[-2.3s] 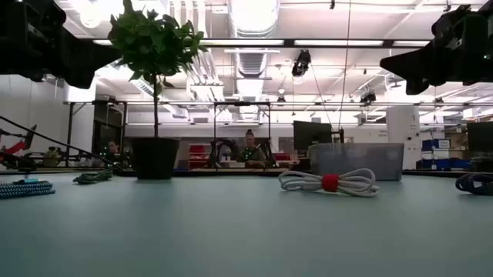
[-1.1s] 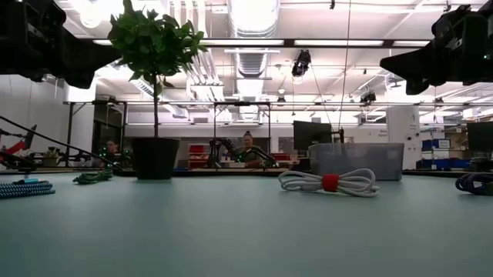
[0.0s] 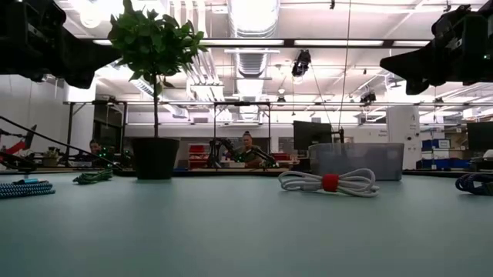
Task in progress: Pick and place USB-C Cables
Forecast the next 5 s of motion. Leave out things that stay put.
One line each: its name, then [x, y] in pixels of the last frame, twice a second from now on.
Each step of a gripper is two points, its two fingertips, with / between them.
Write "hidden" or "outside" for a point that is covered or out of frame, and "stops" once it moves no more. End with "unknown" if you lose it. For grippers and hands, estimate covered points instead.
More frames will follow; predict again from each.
robot's left gripper: [117, 60]/[117, 60] [117, 60]/[117, 60] [117, 60]/[117, 60] [117, 60]/[117, 60] [117, 60]/[117, 60] [117, 60]/[117, 60] [117, 60]/[117, 60] [113, 38]/[113, 38] outside outside [142, 24]/[142, 24]
robot's right gripper: [380, 75]/[380, 75] [380, 75]/[380, 75] [380, 75]/[380, 75] [380, 75]/[380, 75] [380, 75]/[380, 75] [380, 75]/[380, 75] [380, 70]/[380, 70] [381, 46]/[381, 46] [382, 38]/[382, 39] [373, 29]/[373, 29] [346, 50]/[346, 50]

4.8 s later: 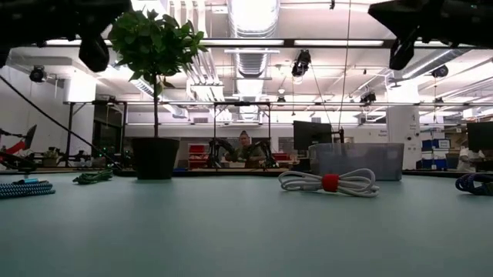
dark navy bundled cable: [481, 184] [481, 184] [481, 184] [481, 184] [481, 184] [484, 184] [483, 181] [478, 175] [422, 135] [352, 86] [337, 98]
robot's left gripper: [133, 10]/[133, 10] [155, 49]/[155, 49] [173, 54]/[173, 54] [174, 45]/[174, 45] [174, 44]/[174, 44] [173, 44]/[173, 44] [173, 45]/[173, 45] [173, 45]/[173, 45] [169, 21]/[169, 21] outside outside
robot's right gripper: [357, 27]/[357, 27] [356, 92]/[356, 92] [445, 117]/[445, 117] outside outside/[489, 155] outside outside outside [424, 121]/[423, 121] [343, 91]/[342, 92] [326, 102]/[326, 102]

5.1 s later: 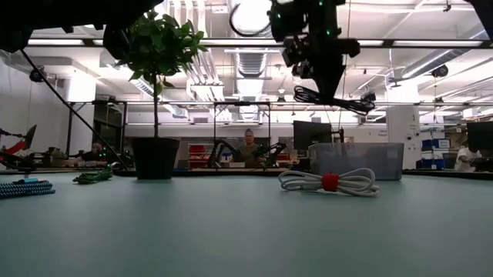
dark navy bundled cable: [334, 101] [344, 111] [340, 114] [346, 128] [348, 135] [347, 141] [353, 151] [351, 159] [349, 167] stops
robot's right gripper: [328, 105]/[327, 105] [337, 114]/[337, 114] [336, 116]/[335, 116] [340, 130]/[340, 130] [345, 138]/[344, 138] [342, 142]/[342, 142] [346, 153]/[346, 153] [345, 162]/[345, 162] [345, 171]/[344, 171] [345, 171]/[343, 171] [347, 154]/[345, 154]

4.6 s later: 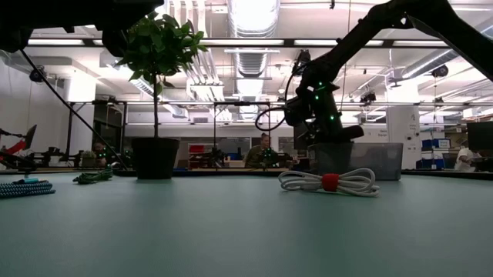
turquoise and black braided cable: [18, 189] [18, 189] [18, 189] [18, 189] [18, 189] [18, 189] [18, 189] [18, 189] [18, 189] [22, 189] [38, 165]
robot's left gripper: outside [161, 5]/[161, 5] [169, 25]/[169, 25] outside [119, 21]/[119, 21] outside outside outside outside/[3, 165] outside outside/[1, 186]
robot's right gripper: [345, 171]/[343, 171] [347, 143]/[345, 143] [312, 76]/[311, 77] [318, 28]/[318, 28] [325, 36]/[325, 36] [322, 36]/[322, 36] [324, 41]/[324, 41] [325, 40]/[325, 40] [326, 42]/[326, 42] stops

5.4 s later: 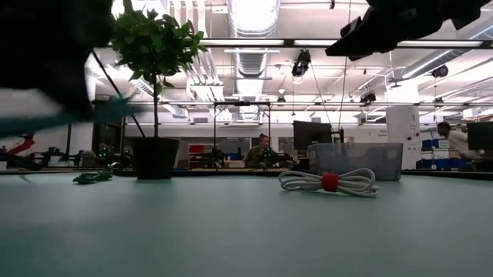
turquoise and black braided cable: [65, 119] [145, 2] [189, 6] [208, 12] [214, 13] [217, 14] [220, 20] [218, 23] [217, 23] [257, 40] [300, 68]
robot's left gripper: [103, 100]/[104, 99] outside outside outside outside outside outside outside outside [217, 19]/[221, 4] [216, 18]/[220, 3]
robot's right gripper: [327, 50]/[327, 50] [340, 23]/[339, 23] outside outside outside outside outside outside outside outside [287, 52]/[287, 52]

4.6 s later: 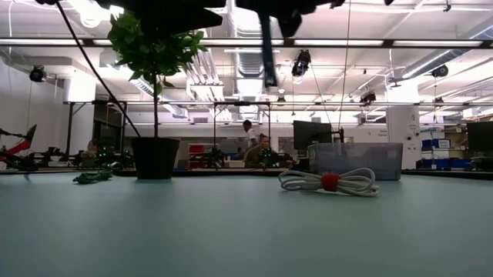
turquoise and black braided cable: [267, 45] [308, 74] [349, 104] [364, 124] [357, 135] [352, 144] [350, 153] [348, 161] stops
robot's left gripper: [217, 18]/[220, 4] [216, 17]/[220, 2] [215, 14]/outside [213, 17]/[218, 3] [213, 18]/[219, 5] [213, 18]/[219, 6] [213, 18]/[219, 7] [213, 18]/[219, 7] [213, 19]/[218, 6] [192, 69]/[201, 56] [129, 135]/[146, 133]
robot's right gripper: [239, 3]/[239, 3] [298, 64]/[298, 64] [341, 113]/[341, 113] [346, 136]/[346, 136] [336, 143]/[336, 143] [337, 157]/[337, 157] [336, 163]/[336, 163] [336, 163]/[335, 163] [330, 152]/[328, 152] [322, 114]/[322, 116] [310, 53]/[309, 56]

